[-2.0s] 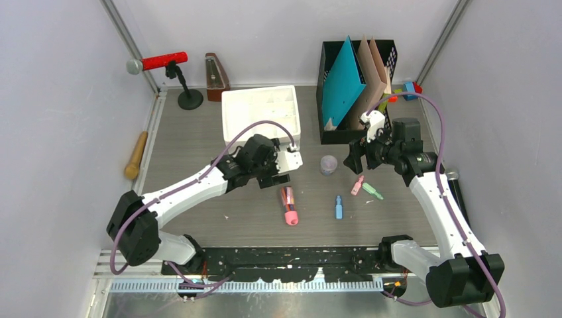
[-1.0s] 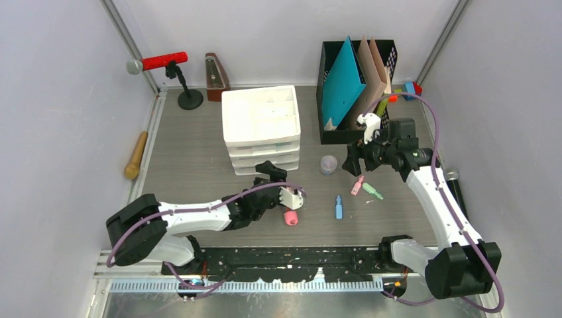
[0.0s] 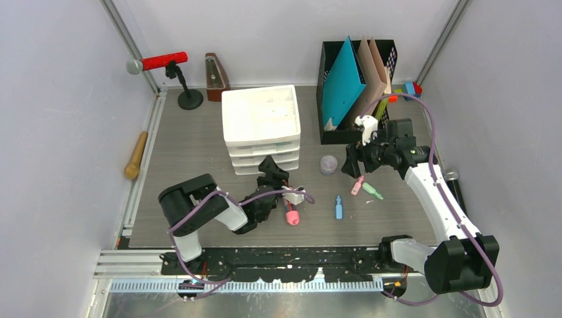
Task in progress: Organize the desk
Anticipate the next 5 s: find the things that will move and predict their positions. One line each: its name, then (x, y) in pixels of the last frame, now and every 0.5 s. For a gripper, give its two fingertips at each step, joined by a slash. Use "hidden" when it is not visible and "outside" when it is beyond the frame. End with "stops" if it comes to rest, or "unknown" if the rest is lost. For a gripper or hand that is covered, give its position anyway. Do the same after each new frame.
robot's left gripper: (269, 154)/(271, 167) (269, 163)/(269, 173) (269, 167)/(270, 180) (262, 155)/(266, 169) (265, 149)/(268, 164) (264, 147)/(267, 162) (264, 147)/(267, 159) (265, 153)/(267, 165) (266, 161)/(268, 173) stops
robot's right gripper: (343, 169)/(358, 159) (343, 171)/(358, 161) (342, 172)/(358, 162) (342, 173)/(357, 163) (342, 174)/(357, 164) (341, 175)/(356, 164) (341, 175)/(356, 165) (341, 175)/(356, 165) (341, 176)/(355, 166) (325, 168)/(336, 156) (292, 161)/(301, 147)

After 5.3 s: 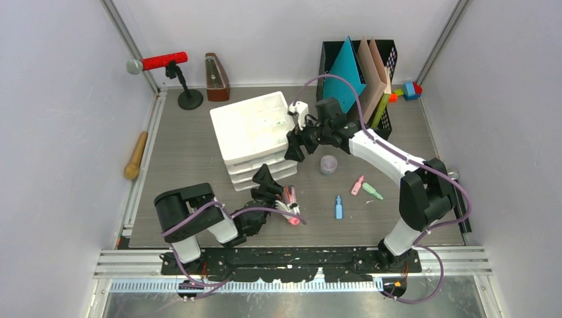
white plastic drawer unit: (255, 139) (253, 137) (251, 135) (251, 135) (251, 135) (251, 130) (251, 125) stops
robot's left gripper: (267, 165)/(268, 178) (274, 173)/(274, 186) (257, 151)/(267, 171) (241, 138)/(252, 161) (240, 141)/(249, 156) (248, 144)/(252, 150) (253, 134)/(256, 137) (258, 132)/(261, 133) (260, 132)/(263, 133) stops
robot's right gripper: (285, 157)/(294, 145) (279, 151)/(292, 140) (288, 153)/(300, 139) (286, 171)/(294, 156) (280, 175)/(289, 163) (280, 170)/(290, 160) (275, 149)/(286, 146) (272, 137)/(279, 143) (270, 140)/(275, 146) stops

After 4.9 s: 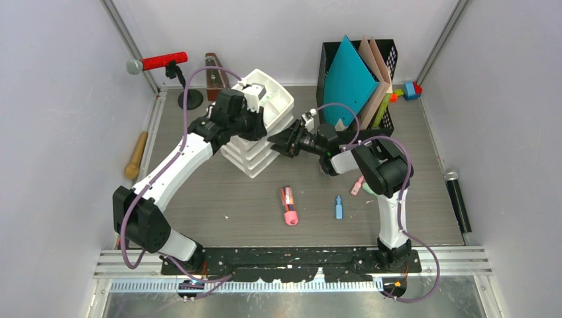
robot's left gripper: (263, 131)/(265, 132) (262, 131)/(264, 132) (261, 130)/(264, 131) (258, 128)/(260, 129) (257, 128)/(258, 129) (257, 130)/(258, 131) (257, 132)/(259, 133) (257, 134)/(258, 136) (255, 136)/(256, 137) stops
robot's right gripper: (269, 138)/(271, 146) (270, 139)/(272, 146) (273, 141)/(276, 148) (278, 149)/(281, 153) (286, 161)/(292, 157) (296, 158)/(303, 148) (299, 158)/(303, 143) (294, 157)/(295, 141) (293, 155)/(292, 139) stops

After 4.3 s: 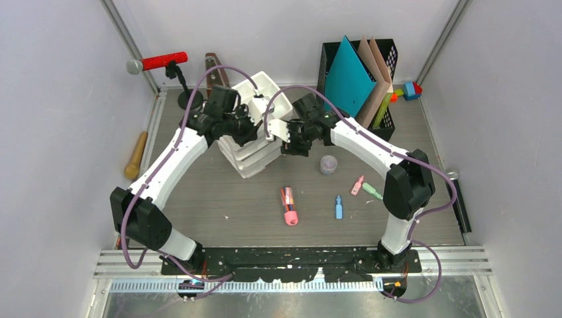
robot's left gripper: (254, 136)/(255, 138) (253, 136)/(254, 137) (251, 136)/(252, 137) (251, 136)/(251, 138) (247, 131)/(250, 137) (245, 128)/(250, 138) stops
robot's right gripper: (292, 154)/(291, 139) (291, 154)/(290, 141) (291, 154)/(289, 146) (291, 162)/(288, 154) (293, 178)/(290, 168) (290, 167)/(285, 148) (289, 166)/(284, 148) (291, 168)/(286, 154) (293, 174)/(289, 164) (295, 178)/(289, 159) (306, 161)/(310, 141)

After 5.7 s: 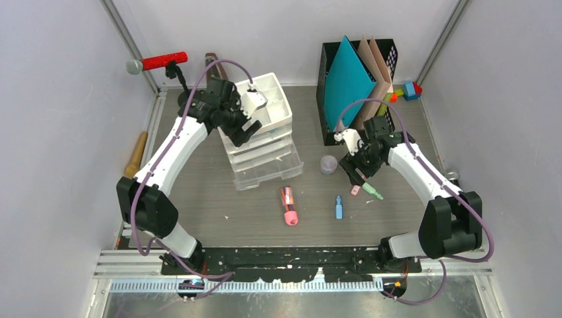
small round translucent container: (328, 164) (328, 164) (326, 162) (327, 162) (325, 161) hidden hidden hidden (281, 158) stops
robot's left gripper: (233, 120)/(247, 139) (228, 117)/(245, 138) (227, 117)/(244, 137) (226, 117)/(244, 137) (225, 116)/(244, 135) (217, 110)/(240, 126) (211, 108)/(235, 123) (206, 109)/(231, 124) stops
robot's right gripper: (352, 183)/(364, 170) (334, 169)/(348, 157) (320, 166)/(332, 155) (321, 167)/(331, 158) (315, 162)/(324, 150) (282, 154)/(289, 138) (272, 162)/(278, 147) (274, 162)/(280, 147) (273, 162)/(282, 143) stops

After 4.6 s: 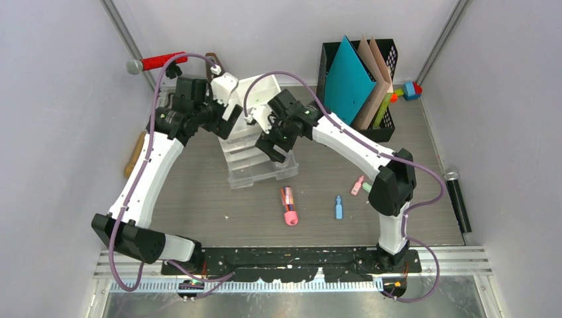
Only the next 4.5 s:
white plastic drawer unit: (252, 130) (252, 130) (253, 127) (253, 127) (253, 127) (253, 127) (252, 126) (250, 122) (249, 119) (248, 117)
small round translucent container: (281, 159) (281, 159) (283, 157) (284, 156) (284, 156) hidden hidden hidden hidden (282, 139)
robot's left gripper: (207, 111)/(231, 126) (207, 111)/(232, 126) (208, 114)/(232, 130) (208, 116)/(232, 132) (208, 115)/(232, 132) (212, 113)/(235, 129) (214, 111)/(237, 126) (221, 109)/(242, 127) (223, 112)/(244, 130) (228, 114)/(247, 131)
robot's right gripper: (272, 160)/(281, 141) (271, 160)/(277, 144) (274, 159)/(279, 145) (274, 161)/(281, 143) (266, 162)/(275, 144) (278, 177)/(286, 158) (287, 205)/(294, 186) (275, 190)/(281, 171) (272, 180)/(280, 161) (282, 195)/(292, 177)

